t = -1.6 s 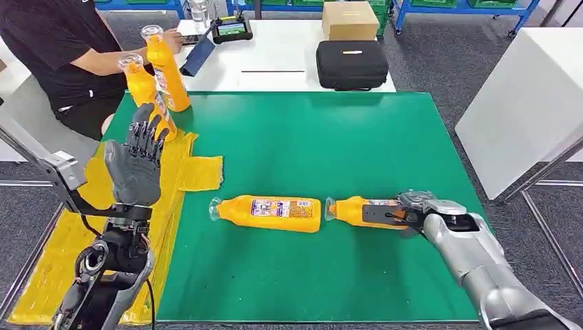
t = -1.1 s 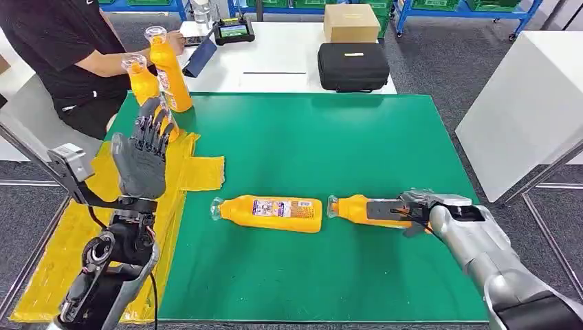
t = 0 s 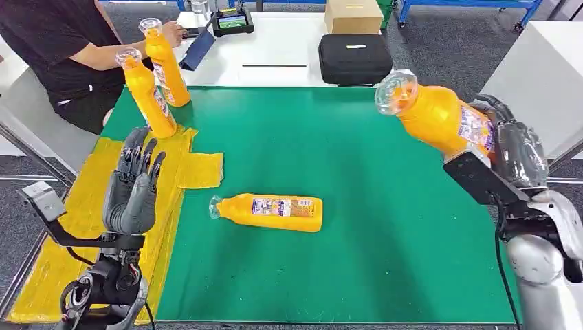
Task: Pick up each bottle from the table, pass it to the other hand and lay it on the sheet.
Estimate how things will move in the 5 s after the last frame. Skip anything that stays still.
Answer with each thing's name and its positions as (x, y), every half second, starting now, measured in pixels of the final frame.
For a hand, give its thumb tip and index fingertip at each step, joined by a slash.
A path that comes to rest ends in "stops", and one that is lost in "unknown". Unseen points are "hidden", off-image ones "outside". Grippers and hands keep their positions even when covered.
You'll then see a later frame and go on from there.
orange detergent bottle: (446, 121) (340, 120) (258, 126) (211, 141) (180, 164) (169, 169) (158, 174) (137, 186) (142, 193) (164, 203) (172, 180)
left robot hand: (144, 176)/(143, 129) (176, 179)/(158, 124) (202, 179)/(170, 121) (219, 172)/(178, 121) (203, 170)/(169, 107) (200, 176)/(171, 123) (197, 182)/(172, 139) (168, 205)/(149, 149) (155, 222)/(159, 164) (178, 220)/(184, 178) (184, 201)/(171, 159)
right robot hand: (465, 166)/(475, 98) (358, 165)/(372, 109) (279, 171)/(292, 120) (241, 187)/(249, 133) (215, 206)/(222, 149) (211, 211)/(214, 149) (207, 215)/(205, 149) (216, 224)/(217, 164) (261, 213)/(270, 169) (275, 209)/(283, 168) (273, 215)/(280, 172)
human hand on the left: (176, 23)/(187, 31) (175, 21)/(188, 30) (174, 19)/(186, 30) (173, 19)/(181, 30) (173, 18)/(182, 29) (171, 17)/(180, 28) (169, 16)/(177, 28) (166, 16)/(175, 27) (163, 22)/(171, 32) (120, 46)/(133, 55) (104, 90)/(116, 100)

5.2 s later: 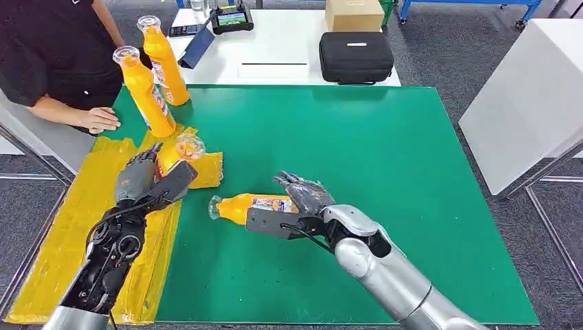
orange detergent bottle: (174, 161) (209, 171) (213, 167) (158, 113) (114, 69) stops
orange detergent bottle: (269, 211) (269, 211) (269, 211) (269, 210) (269, 209) (269, 209) (266, 215) (272, 211) (300, 177) (327, 144) (328, 127)
left robot hand: (185, 187)/(160, 144) (175, 185)/(163, 143) (149, 148)/(144, 127) (109, 161)/(122, 127) (78, 172)/(106, 128) (82, 173)/(112, 130) (91, 170)/(123, 132) (102, 165)/(135, 133) (101, 169)/(135, 136) (100, 172)/(134, 138) (132, 174)/(160, 139)
right robot hand: (271, 218)/(277, 175) (271, 221)/(276, 180) (282, 219)/(290, 177) (297, 223)/(302, 176) (307, 227)/(311, 176) (305, 232)/(307, 180) (300, 236)/(301, 188) (302, 232)/(306, 188) (323, 212)/(333, 165) (345, 193)/(361, 143) (341, 184)/(363, 134)
human hand on the left: (111, 109)/(119, 121) (115, 113)/(125, 129) (169, 158)/(187, 143) (143, 122)/(157, 122) (117, 87)/(128, 99) (97, 42)/(107, 49) (93, 2)/(105, 6) (99, 3)/(112, 11) outside outside outside
human hand on the right: outside outside outside outside outside outside outside (68, 38)/(68, 51) (62, 52)/(66, 66) (55, 67)/(65, 81) (54, 74)/(65, 87)

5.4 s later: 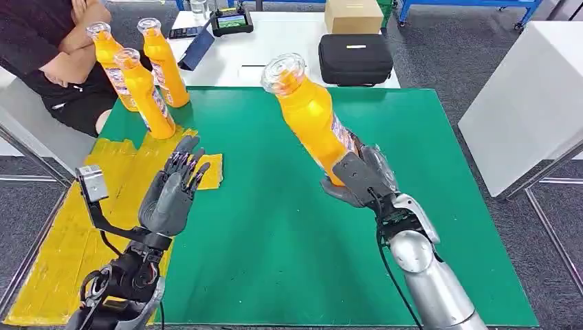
orange detergent bottle: (315, 122) (277, 116) (200, 129) (152, 161) (136, 170) (128, 176) (112, 187) (164, 207) (169, 233) (169, 238) (171, 229)
left robot hand: (176, 174)/(194, 138) (223, 194)/(213, 136) (229, 190)/(196, 135) (206, 188)/(175, 127) (198, 194)/(172, 140) (191, 196)/(161, 150) (171, 200)/(133, 149) (173, 229)/(172, 175) (171, 247)/(177, 207) (170, 255)/(175, 205) (185, 255)/(175, 207)
right robot hand: (323, 182)/(351, 135) (291, 181)/(316, 129) (242, 192)/(254, 136) (202, 229)/(210, 165) (195, 233)/(199, 174) (202, 233)/(206, 177) (250, 224)/(254, 173) (327, 212)/(322, 158) (357, 223)/(348, 161) (369, 233)/(357, 169) (371, 236)/(358, 173)
human hand on the right: (55, 75)/(66, 87) (55, 75)/(66, 87) (55, 75)/(66, 87) (55, 75)/(67, 88) (54, 75)/(65, 88) (53, 75)/(63, 88) (53, 75)/(63, 88) (58, 77)/(71, 90) (67, 77)/(80, 88) (67, 76)/(80, 88) (61, 60)/(68, 75)

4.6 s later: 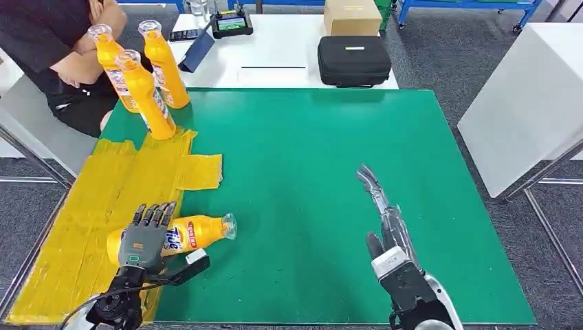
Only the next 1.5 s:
left robot hand: (169, 256)/(174, 202) (189, 254)/(176, 208) (132, 218)/(137, 162) (98, 197)/(113, 135)
right robot hand: (371, 234)/(359, 170) (371, 237)/(358, 174) (411, 214)/(394, 150) (435, 201)/(416, 135)
human hand on the left: outside (109, 56)/(118, 60) (125, 138)/(134, 148) (135, 188)/(143, 201)
human hand on the right: (67, 76)/(79, 88) (60, 57)/(66, 72) outside outside

